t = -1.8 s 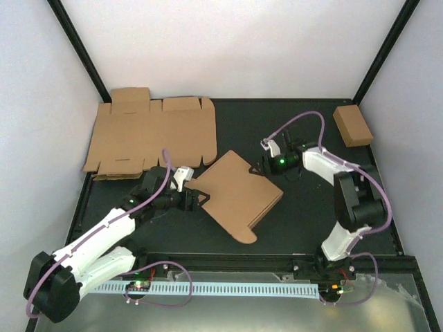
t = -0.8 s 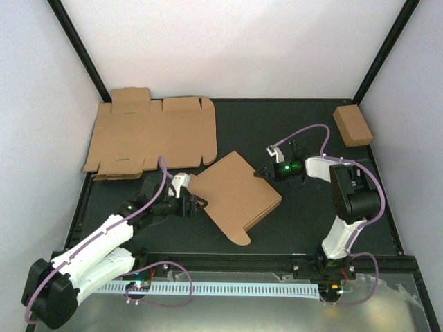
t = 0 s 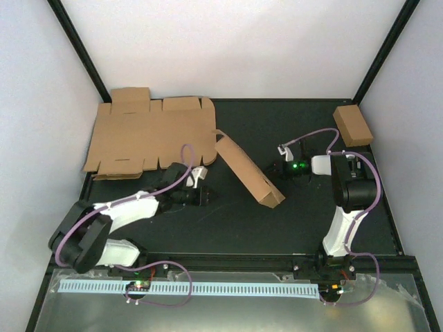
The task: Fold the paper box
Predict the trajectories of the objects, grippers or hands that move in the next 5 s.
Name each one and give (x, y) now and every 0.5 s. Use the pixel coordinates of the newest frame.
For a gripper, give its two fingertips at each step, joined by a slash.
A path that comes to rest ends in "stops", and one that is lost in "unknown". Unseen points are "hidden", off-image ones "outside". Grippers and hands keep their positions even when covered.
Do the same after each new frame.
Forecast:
large folding cardboard box: (249, 170) (253, 169) (254, 175) (251, 179) (250, 179) stops
robot's left gripper: (212, 196)/(218, 197) (240, 177)/(245, 178) (246, 185)/(251, 187) (246, 199)/(251, 202) (209, 168)/(218, 173) (186, 143)/(206, 151) (194, 146)/(208, 155) (201, 148)/(210, 154) (204, 158)/(207, 160) (205, 156)/(209, 157) (209, 157)/(209, 158)
robot's right gripper: (264, 171)/(266, 172) (260, 164)/(264, 165) (245, 171)/(248, 171) (247, 171)/(251, 171) (278, 141)/(286, 141) (262, 151)/(282, 141) (254, 166)/(275, 146) (257, 171)/(278, 151) (258, 176)/(278, 156) stops

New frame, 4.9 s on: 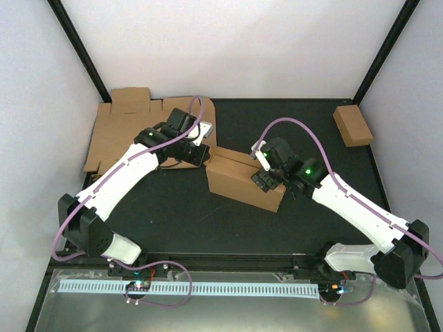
robot's left gripper: (208, 157)/(209, 158) (210, 158)/(210, 158) (207, 158)/(208, 158) (209, 160)/(209, 160) (207, 163)/(207, 163) (205, 164)/(206, 164) (200, 169)/(210, 172) (199, 163)/(215, 167) (205, 166)/(221, 170) (208, 167)/(224, 170) (210, 167)/(225, 170)
robot's right gripper: (257, 176)/(278, 156) (257, 176)/(278, 156) (257, 176)/(277, 155) (257, 176)/(277, 156) (257, 175)/(278, 155) (263, 173)/(289, 156) (277, 184)/(297, 175) (281, 178)/(301, 172) (284, 176)/(301, 171) (288, 175)/(293, 174) (289, 176)/(291, 176)

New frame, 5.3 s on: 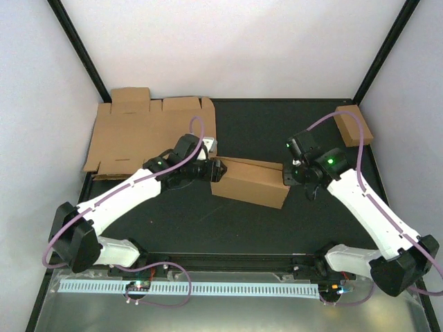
robot's right gripper: (291, 176)/(291, 176) (289, 175)/(291, 176) (289, 176)/(292, 177) (291, 179)/(291, 180) (291, 180)/(291, 180) (294, 180)/(294, 180) (293, 181)/(293, 181) (293, 181)/(293, 181) (293, 183)/(293, 183) (292, 183)/(296, 184) (295, 185)/(304, 187)

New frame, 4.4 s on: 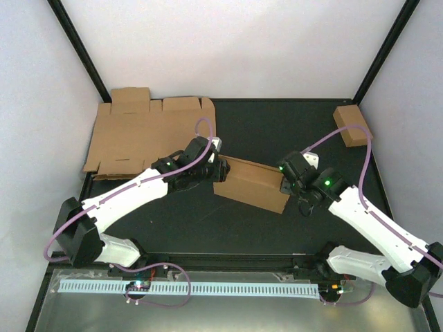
robot's left gripper: (214, 167)/(230, 169) (215, 168)/(231, 171) (215, 169)/(231, 171) (215, 169)/(231, 171) (215, 169)/(231, 172) (205, 172)/(226, 176) (203, 150)/(213, 152) (222, 153)/(223, 153) (224, 159)/(224, 159) (223, 168)/(224, 168) (223, 167)/(223, 167)
robot's right gripper: (292, 183)/(294, 183) (294, 186)/(303, 188) (296, 183)/(299, 183) (296, 184)/(296, 184) (293, 187)/(297, 188) (288, 186)/(300, 187) (287, 168)/(298, 170) (280, 171)/(280, 171) (273, 166)/(273, 166) (271, 177)/(271, 177) (280, 164)/(280, 164)

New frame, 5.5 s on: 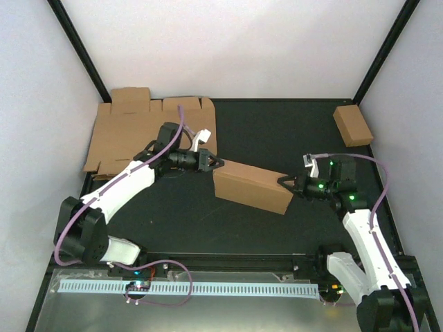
large folding cardboard box: (254, 185) (254, 185) (253, 186) (253, 187) (253, 187) (253, 187) (253, 187) (252, 191) (252, 196) stops
robot's left gripper: (223, 164)/(223, 164) (223, 162)/(223, 162) (221, 166)/(221, 166) (220, 170)/(221, 170) (219, 169)/(219, 169) (220, 164)/(220, 164) (220, 167)/(221, 167) (218, 172)/(219, 172) (206, 214)/(206, 214) (202, 211)/(214, 210) (213, 202)/(222, 201)
robot's right gripper: (279, 181)/(279, 181) (281, 174)/(281, 174) (279, 179)/(279, 179) (279, 183)/(279, 183) (279, 181)/(279, 181) (283, 173)/(283, 173) (282, 180)/(282, 180) (283, 184)/(283, 184) (283, 213)/(286, 215) (286, 189)/(304, 200) (279, 188)/(296, 198)

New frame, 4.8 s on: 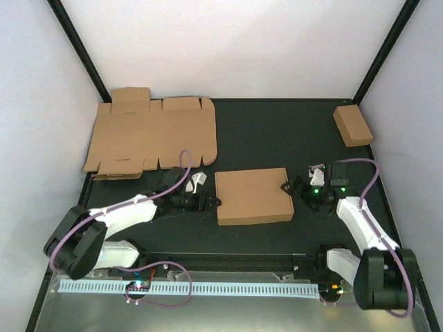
large folding cardboard box: (253, 196) (251, 198) (247, 200) (245, 201) (248, 189) (315, 163) (365, 165) (366, 159) (364, 149) (363, 151) (358, 158)
small closed cardboard box: (352, 126) (352, 126) (352, 126) (352, 126) (352, 126) (352, 126) (352, 126) (352, 124) (351, 115) stops
robot's left gripper: (209, 205)/(221, 203) (216, 197)/(219, 196) (208, 197)/(209, 196) (206, 196)/(207, 196) (199, 199)/(207, 194) (189, 173)/(200, 174) (190, 182)/(200, 183) (191, 184)/(201, 186) (193, 186)/(203, 186) (193, 186)/(203, 186) (187, 180)/(202, 181)
robot's right gripper: (281, 187)/(299, 198) (277, 187)/(294, 196) (274, 185)/(287, 194) (272, 197)/(280, 206) (277, 186)/(282, 193) (323, 158)/(330, 173) (376, 164)/(379, 184) (377, 160)/(376, 178) (377, 153)/(376, 169) (378, 153)/(377, 177) (367, 167)/(378, 191)

